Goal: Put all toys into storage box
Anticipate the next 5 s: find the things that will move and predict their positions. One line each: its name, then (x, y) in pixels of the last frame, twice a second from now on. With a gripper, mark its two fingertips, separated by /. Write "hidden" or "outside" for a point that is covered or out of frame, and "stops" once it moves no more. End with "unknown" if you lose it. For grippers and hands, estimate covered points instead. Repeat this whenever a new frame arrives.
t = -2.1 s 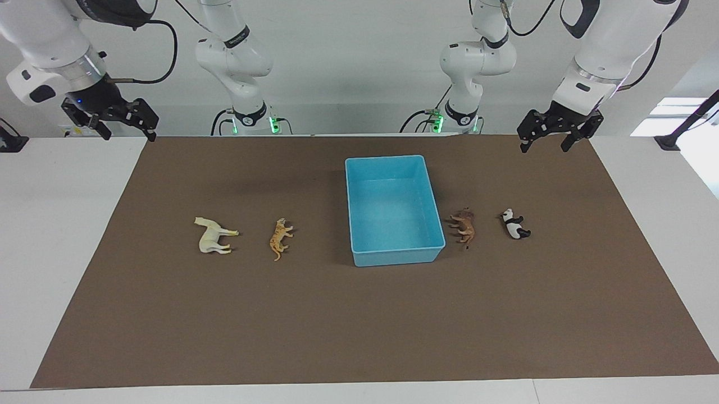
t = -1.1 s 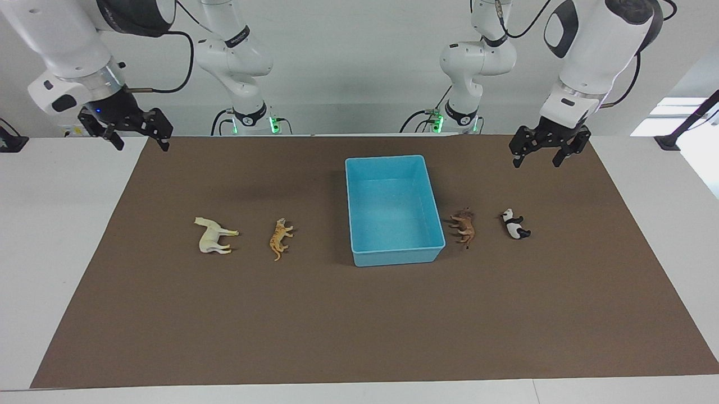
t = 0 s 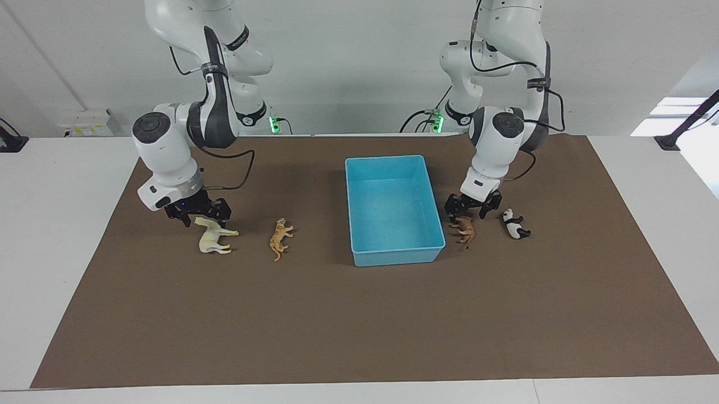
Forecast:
cream toy horse: (213, 237) (213, 237) (213, 237) (213, 238) (210, 238) (203, 225) (232, 186) (318, 171) (390, 179) (386, 189) (386, 189)
brown toy lion: (464, 227) (464, 227) (467, 227) (479, 226) (481, 222) (430, 211) (400, 220) stops
robot's left gripper: (452, 221)/(480, 218) (451, 221)/(478, 217) (448, 224)/(474, 221) (452, 226)/(471, 224) (477, 218)/(497, 215) (403, 209)/(422, 205) (397, 205)/(424, 197) (489, 199)/(518, 193) (518, 215)/(547, 213) (504, 222)/(531, 220) (503, 222)/(523, 220)
robot's right gripper: (191, 225)/(223, 226) (191, 234)/(223, 234) (195, 236)/(226, 235) (198, 241)/(226, 239) (204, 243)/(218, 242) (185, 226)/(200, 226) (216, 186)/(233, 186) (315, 164)/(331, 166) (383, 185)/(395, 186) (358, 181)/(389, 189) (276, 200)/(307, 214)

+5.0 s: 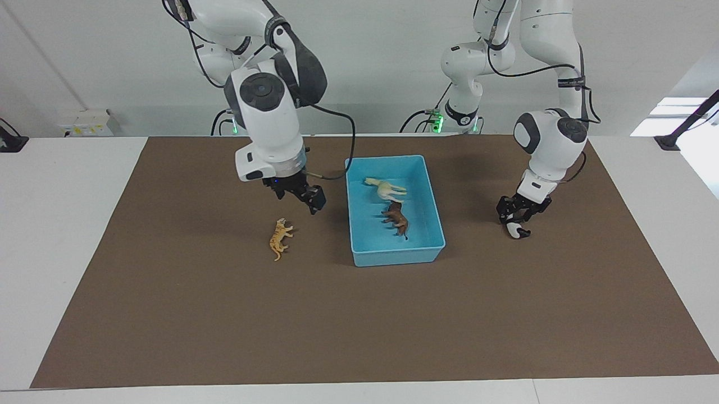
orange toy tiger: (280, 238) (280, 238) (280, 238) (279, 238) (278, 239) (278, 236) (315, 213) (375, 197) (363, 202) stops
black and white toy panda: (515, 224) (515, 221) (477, 204) (403, 203) (397, 221) (397, 221) (397, 221) (400, 222) (414, 225) stops
robot's left gripper: (502, 222)/(524, 220) (512, 222)/(528, 221) (452, 196)/(469, 192) (391, 196)/(411, 193) (417, 192)/(446, 184) (508, 156)/(540, 152) (520, 158)/(554, 153) (525, 167)/(560, 164) (523, 165)/(560, 163) (528, 161)/(564, 159) (528, 161)/(564, 159)
robot's right gripper: (281, 198)/(311, 212) (258, 218)/(288, 226) (255, 224)/(285, 227) (259, 233)/(289, 236) (268, 237)/(294, 240) (268, 236)/(286, 239) (318, 198)/(339, 203) (369, 191)/(394, 196) (346, 188)/(378, 198) (227, 203)/(268, 207) (176, 163)/(218, 163)

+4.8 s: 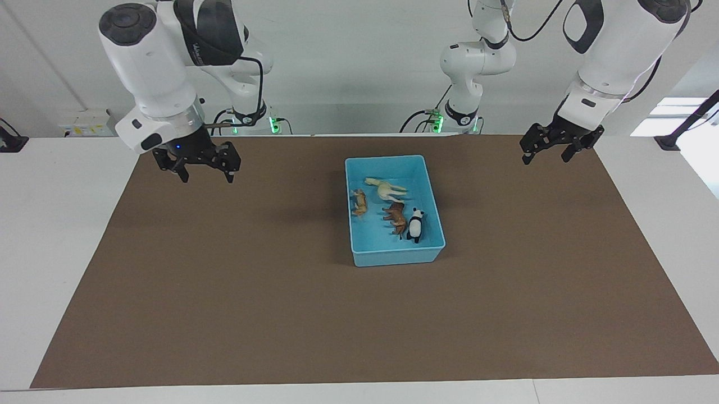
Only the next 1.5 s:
robot's right gripper: (188, 180)/(229, 181) (139, 150)/(183, 149) stops

